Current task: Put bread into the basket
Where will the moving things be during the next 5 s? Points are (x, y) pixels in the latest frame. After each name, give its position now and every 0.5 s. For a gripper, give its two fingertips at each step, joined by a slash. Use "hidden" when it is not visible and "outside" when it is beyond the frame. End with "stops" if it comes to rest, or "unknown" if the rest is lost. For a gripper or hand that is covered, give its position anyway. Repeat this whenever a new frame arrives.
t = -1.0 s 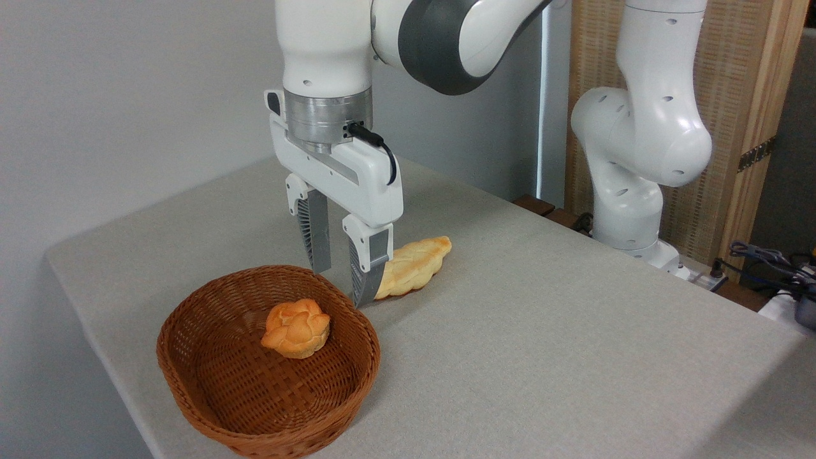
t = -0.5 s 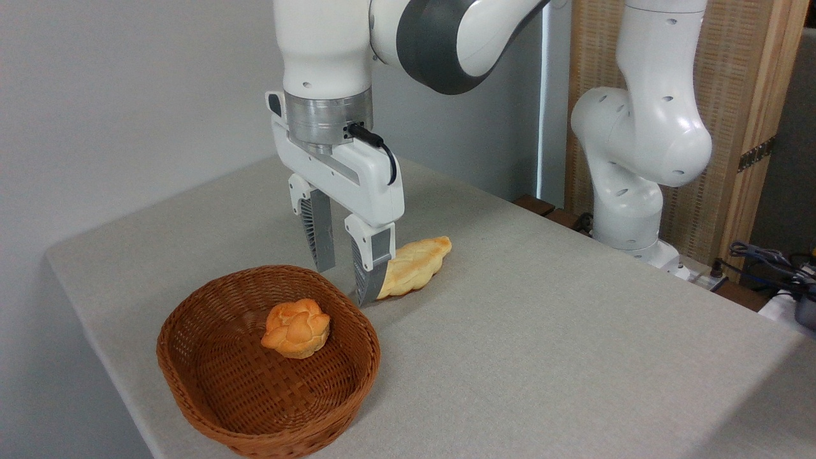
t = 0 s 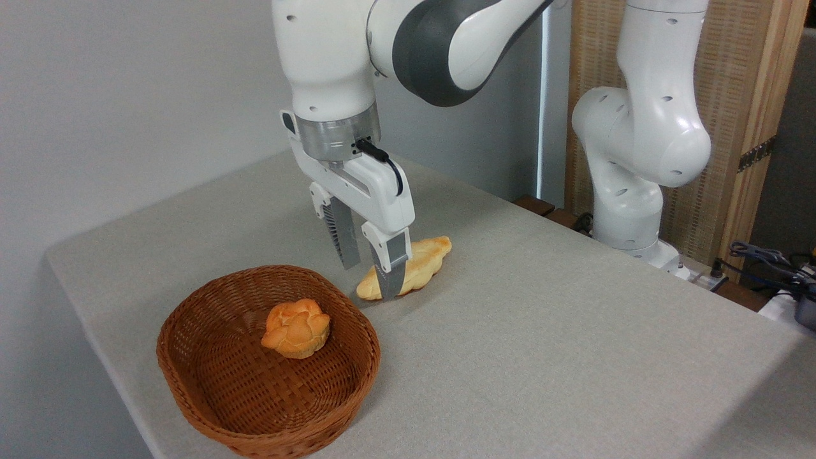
long pale croissant bread: (405, 268) (405, 268) (405, 268) (405, 268) (404, 269) (388, 263) (351, 260) (294, 272) (276, 310) (275, 346) (278, 347)
robot gripper: (351, 266)/(390, 300) (363, 254)/(399, 282) (372, 262)/(405, 291) (379, 267)/(411, 294) (383, 270)/(407, 291) (366, 259)/(388, 279) (330, 254)/(349, 273) (277, 263)/(296, 284) (254, 275)/(285, 308) (263, 278)/(306, 317) (287, 280)/(329, 317)

